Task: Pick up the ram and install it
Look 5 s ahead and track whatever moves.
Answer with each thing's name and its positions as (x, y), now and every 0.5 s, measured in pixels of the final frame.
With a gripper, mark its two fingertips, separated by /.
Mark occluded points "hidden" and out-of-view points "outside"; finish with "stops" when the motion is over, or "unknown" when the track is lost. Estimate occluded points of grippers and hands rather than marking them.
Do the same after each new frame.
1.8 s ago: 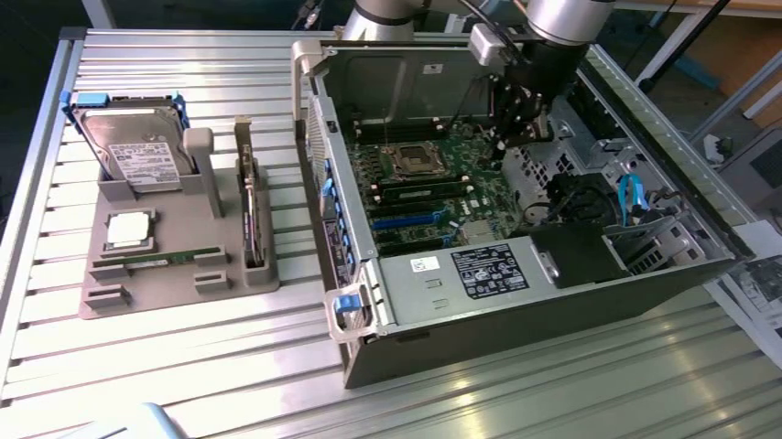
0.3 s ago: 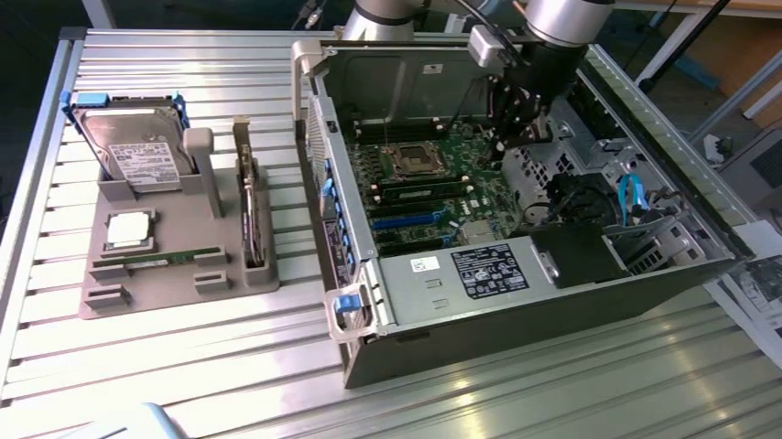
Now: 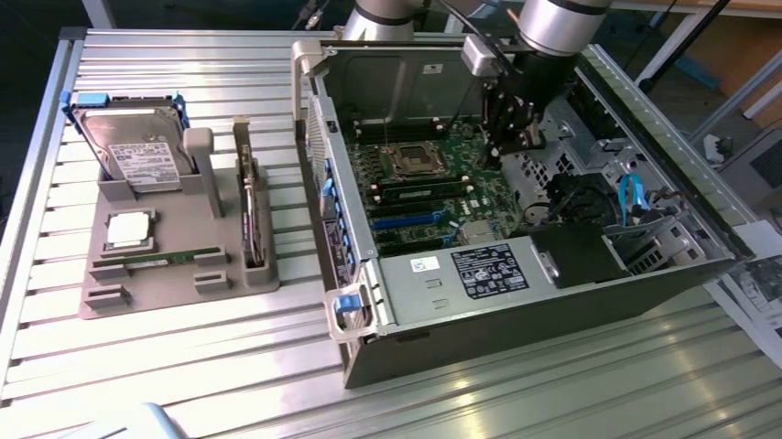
gripper: (481, 225)/(481, 225) (477, 231)/(477, 231) (467, 236)/(467, 237) (462, 241)/(462, 241) (460, 245)/(460, 245) (460, 245)/(460, 245) (459, 248)/(459, 248) (460, 246)/(460, 246) (462, 238)/(462, 238) (462, 234)/(462, 235) (437, 233)/(437, 234)

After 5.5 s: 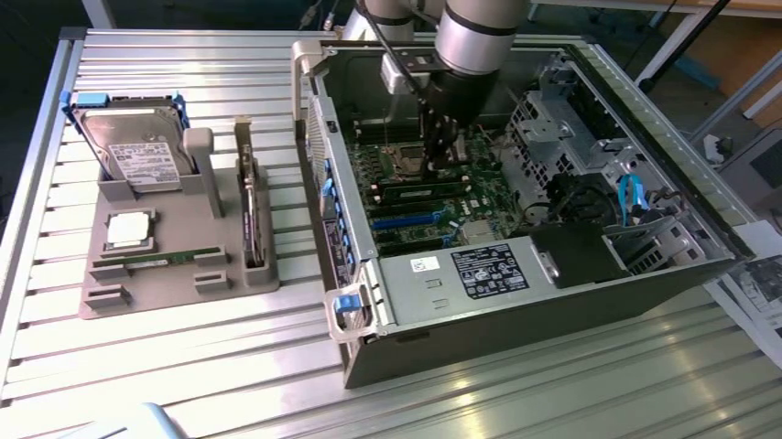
gripper: (414, 233)/(414, 233) (395, 234)/(395, 235) (394, 237)/(394, 237) (394, 239)/(394, 239) (393, 243)/(393, 243) (393, 246)/(393, 246) (394, 243)/(394, 244) (395, 232)/(395, 232) (397, 215)/(397, 216) (400, 198)/(400, 198) (402, 181)/(402, 182)

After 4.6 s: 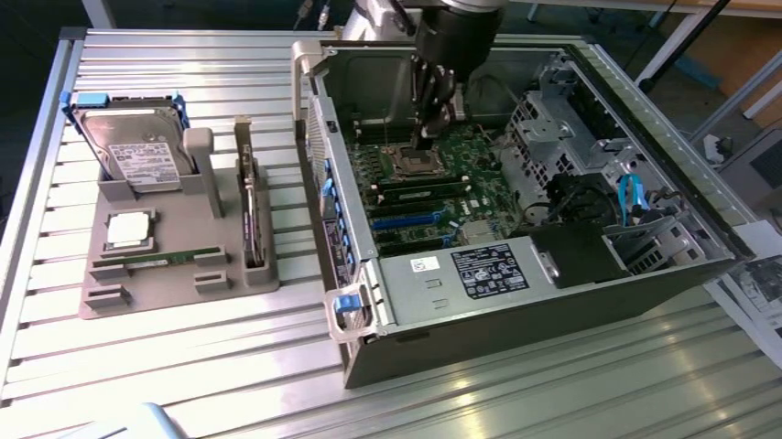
gripper: (400, 194)/(400, 194) (402, 181)/(402, 182) (408, 182)/(408, 182) (445, 184)/(445, 184) (467, 185)/(467, 185) stops

